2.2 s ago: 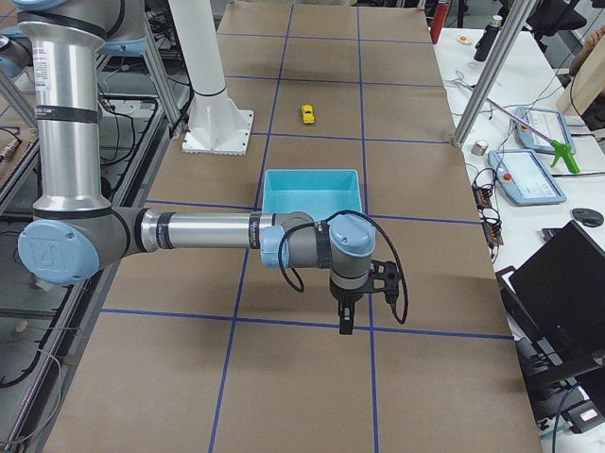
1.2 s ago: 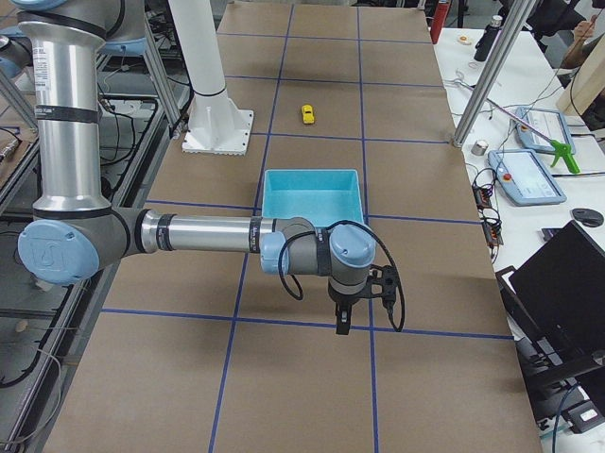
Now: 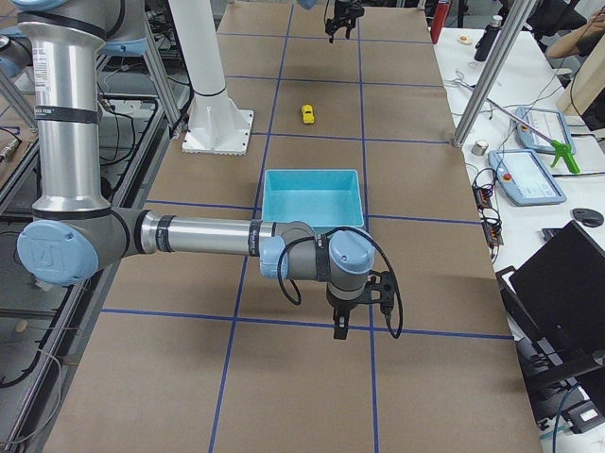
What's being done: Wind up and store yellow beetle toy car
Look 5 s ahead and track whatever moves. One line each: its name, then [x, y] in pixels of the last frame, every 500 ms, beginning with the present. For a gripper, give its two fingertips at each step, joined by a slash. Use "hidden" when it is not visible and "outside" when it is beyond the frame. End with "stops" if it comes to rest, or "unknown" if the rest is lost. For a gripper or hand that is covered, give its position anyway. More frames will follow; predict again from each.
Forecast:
robot's left gripper: [347, 43]/[331, 47] [339, 71]/[320, 74] [338, 80]/[318, 81] [339, 97]/[319, 96] [328, 106]/[308, 107] [322, 110]/[303, 111] [321, 113]/[302, 114] [321, 115]/[303, 117] [320, 116]/[303, 118] [316, 118]/[305, 119] [321, 111]/[310, 112]

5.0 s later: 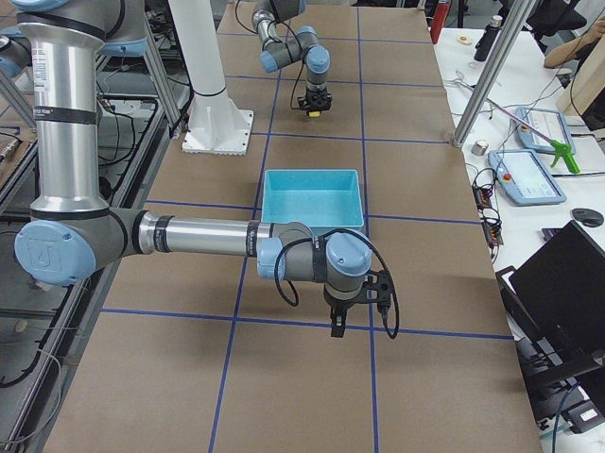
yellow beetle toy car: [314, 109] [326, 97] [338, 86] [347, 79] [345, 80] [345, 80] [344, 80] [343, 79] stops
robot's left gripper: [322, 111]/[311, 112] [347, 90]/[336, 90] [355, 83]/[344, 82] [351, 84]/[341, 84] [351, 85]/[341, 85] [351, 86]/[341, 85] [350, 85]/[340, 85] [349, 84]/[340, 84] [350, 82]/[340, 82] stops

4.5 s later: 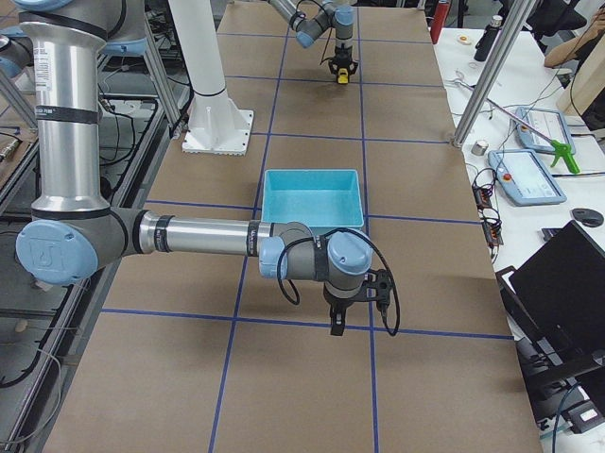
yellow beetle toy car: [342, 76] [342, 74] [341, 73] [340, 72] [339, 70] [338, 68] [337, 66] [337, 64] [336, 62] [335, 80] [335, 110]
robot's left gripper: [349, 80]/[339, 80] [347, 79]/[338, 78] [346, 77]/[337, 77] [346, 76]/[336, 76] [344, 75]/[335, 74] [344, 73]/[334, 73] [342, 71]/[333, 71] [342, 69]/[332, 68] [341, 67]/[332, 67] [344, 66]/[329, 65] [345, 65]/[329, 64]

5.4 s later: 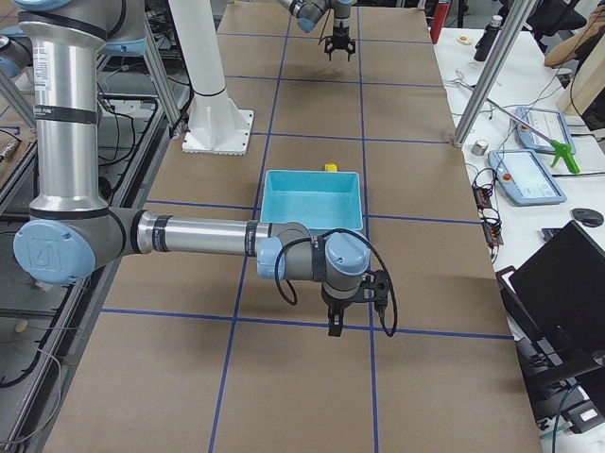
robot's left gripper: [349, 60]/[332, 60] [355, 51]/[338, 53] [363, 18]/[350, 24] outside/[346, 3] outside stops
robot's right gripper: [334, 295]/[333, 329] [334, 295]/[333, 329] [335, 296]/[333, 329] [337, 293]/[339, 326] [349, 242]/[359, 271] [342, 188]/[361, 209] [340, 165]/[366, 175] [340, 154]/[366, 159] [326, 155]/[350, 157] [310, 159]/[333, 159] [313, 165]/[335, 163]

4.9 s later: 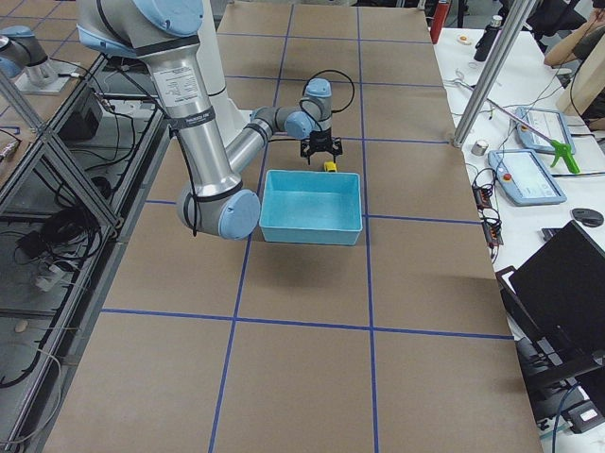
yellow beetle toy car: [331, 171] [331, 171] [331, 171] [331, 170] [332, 166] [333, 162] [339, 150] [345, 140] [334, 165] [323, 189] [317, 198]
robot's right gripper: [311, 164]/[334, 163] [322, 165]/[345, 163] [323, 166]/[345, 164] [320, 168]/[342, 166] [322, 171]/[343, 168] [327, 168]/[338, 167] [333, 141]/[344, 141] [340, 139]/[353, 138] [324, 170]/[337, 168] [314, 192]/[327, 190] [304, 199]/[316, 199]

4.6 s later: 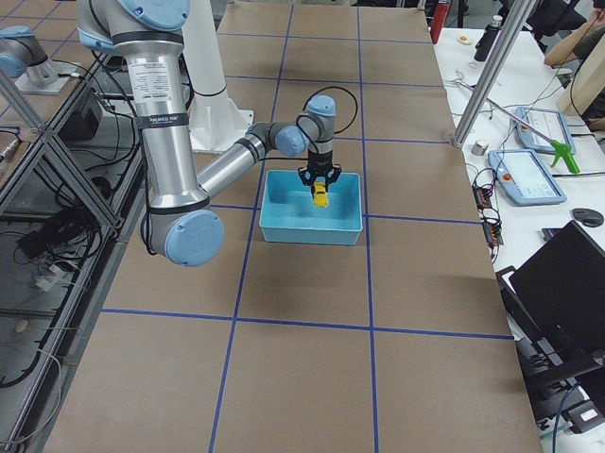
yellow beetle toy car: [320, 194] [316, 199] [312, 204] stops
robot's right gripper: [312, 194]/[324, 193] [303, 201]/[315, 201] [299, 202]/[316, 202] [301, 193]/[326, 192] [316, 176]/[344, 180] [338, 190]/[359, 208] [328, 259]/[336, 290] [326, 292]/[333, 325] [329, 276]/[337, 308] [327, 271]/[332, 304] [325, 273]/[330, 305]

